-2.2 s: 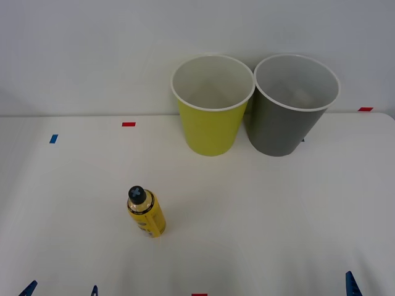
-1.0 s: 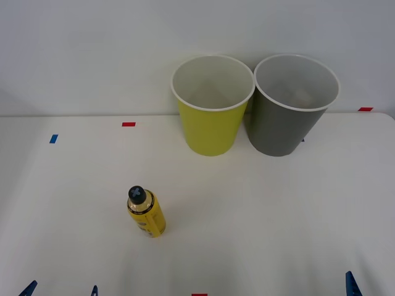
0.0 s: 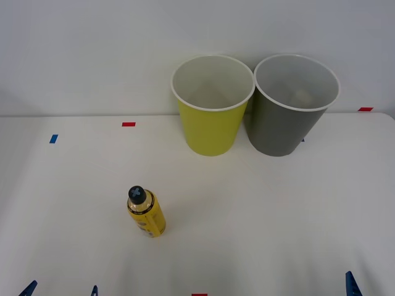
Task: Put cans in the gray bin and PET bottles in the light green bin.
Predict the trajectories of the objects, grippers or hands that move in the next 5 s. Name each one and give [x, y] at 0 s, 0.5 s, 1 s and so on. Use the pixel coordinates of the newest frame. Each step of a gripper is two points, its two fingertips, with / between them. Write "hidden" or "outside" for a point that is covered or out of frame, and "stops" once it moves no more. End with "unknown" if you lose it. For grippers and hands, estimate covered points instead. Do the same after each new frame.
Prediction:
robot's left gripper: [93, 289]/[37, 284] [93, 289]/[37, 284] [93, 289]/[37, 284] [94, 294]/[40, 287] [102, 284]/[55, 264] [129, 269]/[92, 242] [139, 248]/[104, 221] [156, 237]/[123, 208] [168, 224]/[136, 195] [174, 210]/[142, 184] [166, 201]/[150, 189]

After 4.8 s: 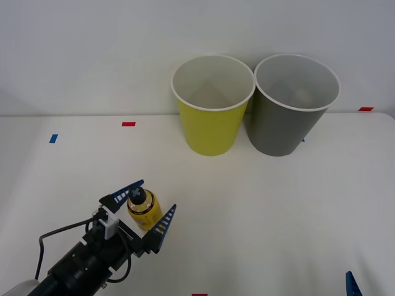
yellow PET bottle with black cap: [147, 213] [148, 211] [149, 208] [152, 193] [142, 169] [125, 128] [128, 82] [154, 47] [185, 28] [211, 24] [223, 34]
robot's left gripper: [172, 205]/[145, 185] [162, 199]/[155, 194] [163, 197]/[156, 192] [168, 180]/[161, 175] [156, 158]/[148, 152] [140, 120]/[132, 113] [142, 70]/[132, 63] [176, 31]/[166, 26] [201, 14]/[192, 9] [228, 10]/[218, 5] [243, 17]/[235, 13]

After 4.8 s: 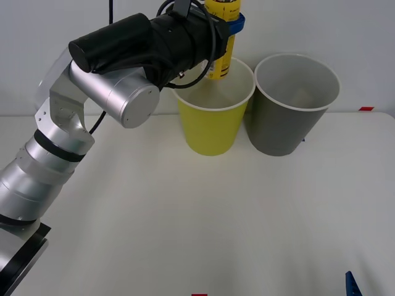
yellow PET bottle with black cap: [222, 27] [224, 46] [218, 72] [201, 102] [205, 106] [209, 119] stops
robot's left gripper: [237, 15]/[228, 11] [245, 16]/[236, 12] [257, 23]/[218, 5] [240, 12]/outside [190, 41]/[143, 19] [147, 72]/[97, 50] [124, 109]/[73, 92] [114, 139]/[64, 123] [109, 165]/[58, 149] [108, 216]/[59, 204] [104, 246]/[54, 235]

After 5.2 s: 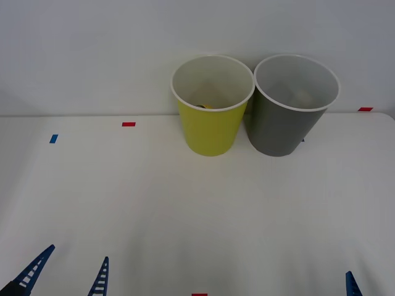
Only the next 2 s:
robot's left gripper: [104, 260]/[54, 249] [99, 275]/[45, 266] [97, 278]/[43, 270] stops

